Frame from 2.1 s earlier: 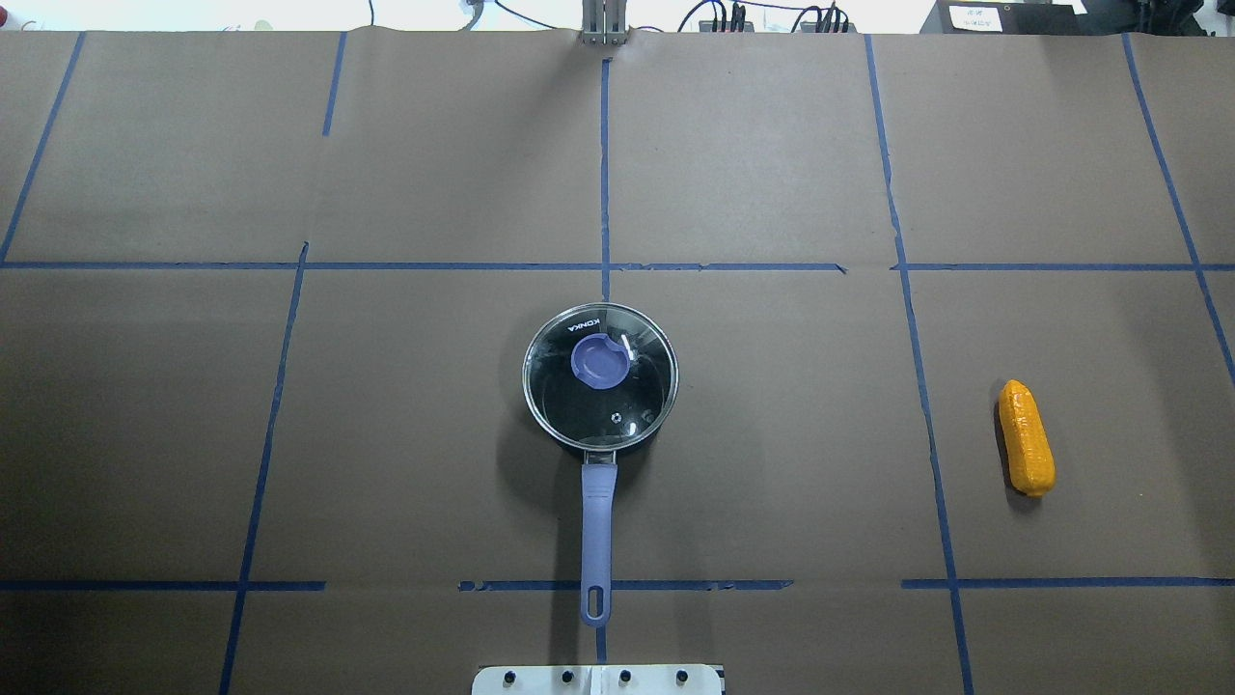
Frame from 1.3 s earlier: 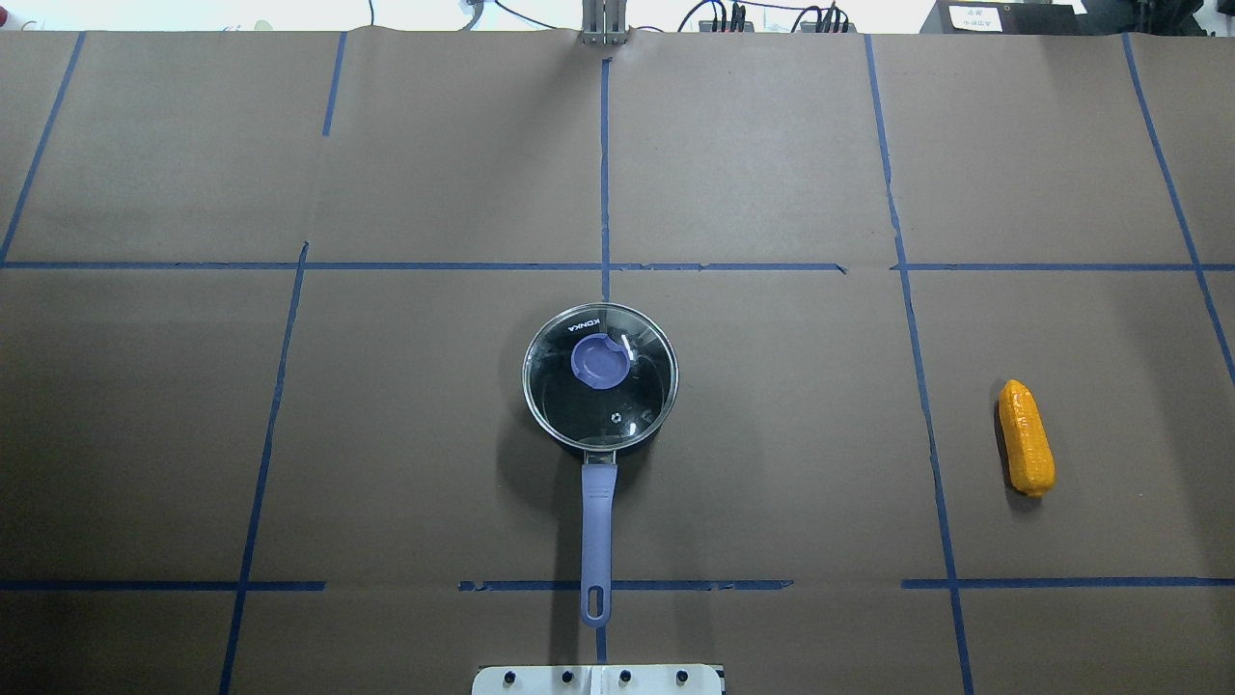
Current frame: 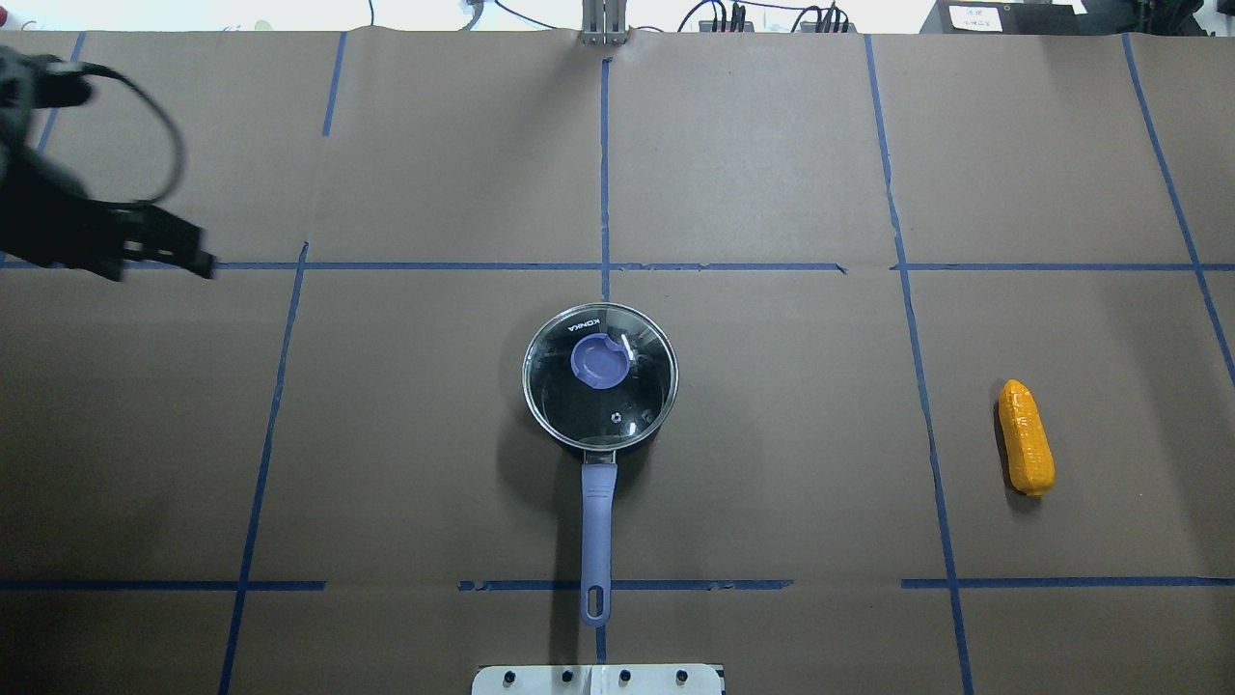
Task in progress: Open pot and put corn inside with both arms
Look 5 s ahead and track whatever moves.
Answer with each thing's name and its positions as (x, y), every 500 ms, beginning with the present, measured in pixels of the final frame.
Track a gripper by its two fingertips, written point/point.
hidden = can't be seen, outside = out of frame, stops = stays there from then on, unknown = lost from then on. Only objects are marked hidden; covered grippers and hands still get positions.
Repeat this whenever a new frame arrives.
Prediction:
glass lid with purple knob: (600, 375) (600, 375) (600, 375) (600, 375) (602, 378) (606, 386) (542, 361) (477, 336) (425, 356) (423, 395) (426, 405)
robot's left gripper: (139, 275)/(222, 272) (402, 325)/(487, 307) (523, 329)/(605, 314) (550, 349)/(629, 338) (561, 360)/(638, 350) (579, 373)/(635, 366) (580, 367)/(638, 360) (484, 315)/(543, 311) (368, 328)/(424, 329) (398, 380)/(447, 380) (387, 379)/(454, 381)

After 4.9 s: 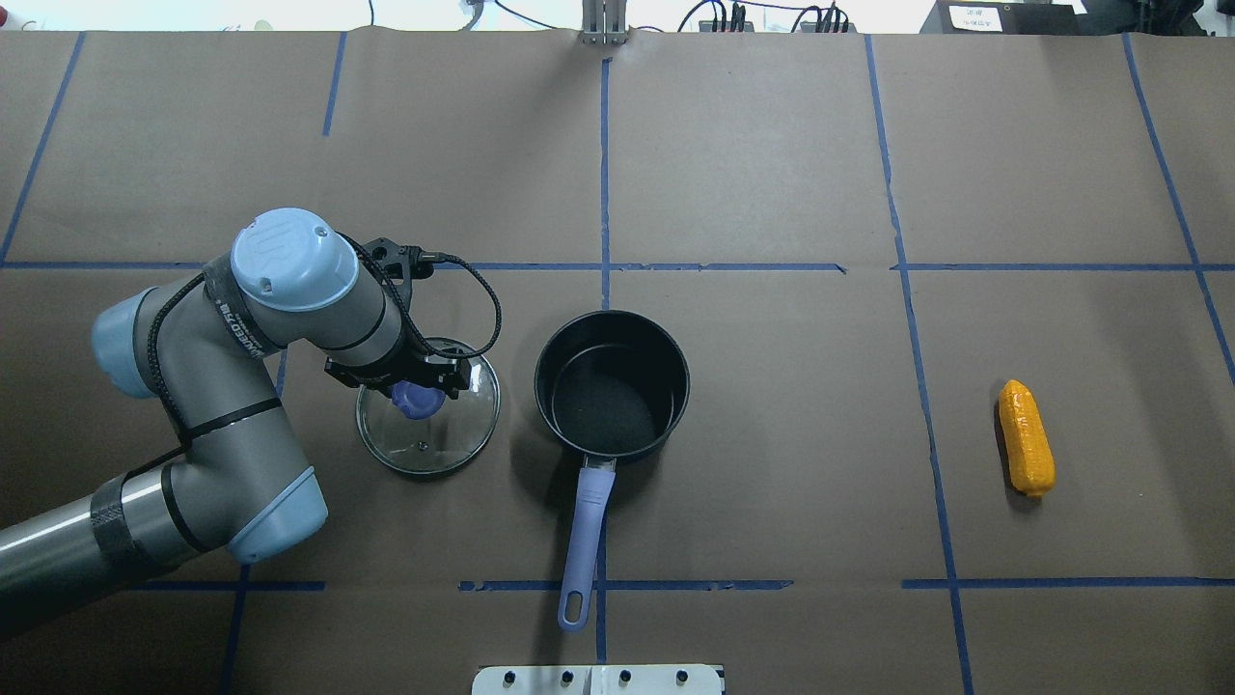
yellow corn cob: (1025, 438) (1025, 438) (1025, 438) (1025, 438) (1025, 438) (1015, 433) (979, 415) (944, 397) (870, 390) (756, 393) (643, 397)
robot's left gripper: (399, 387)/(454, 389) (313, 327)/(388, 338) outside/(66, 268) outside outside outside outside outside outside stops
robot's right gripper: outside outside outside (1202, 308)/outside (1076, 367)/(1151, 364) (993, 414)/(1065, 413) (994, 430)/(1042, 428) (971, 423)/(1000, 422) (806, 339)/(838, 339) (648, 319)/(681, 321) (595, 342)/(637, 343)

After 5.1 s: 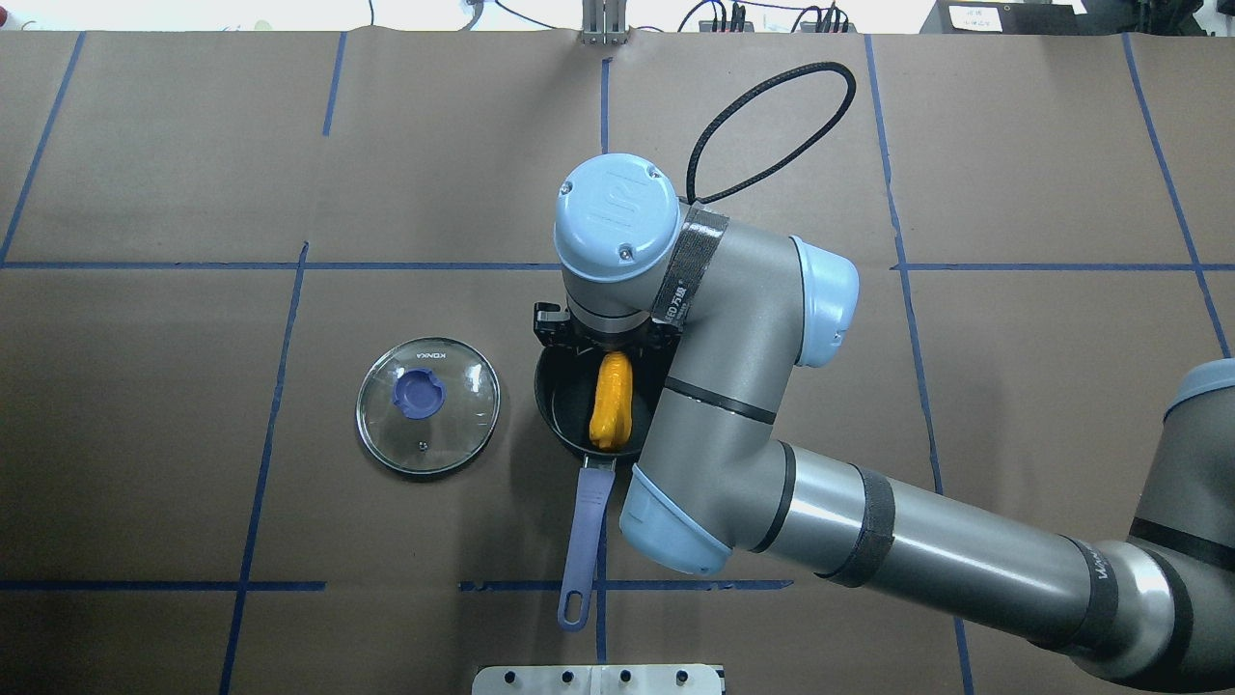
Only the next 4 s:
robot's right gripper: (586, 345)/(644, 346) (636, 291)/(715, 290) (909, 178)/(981, 163) (1204, 229)/outside outside outside stops

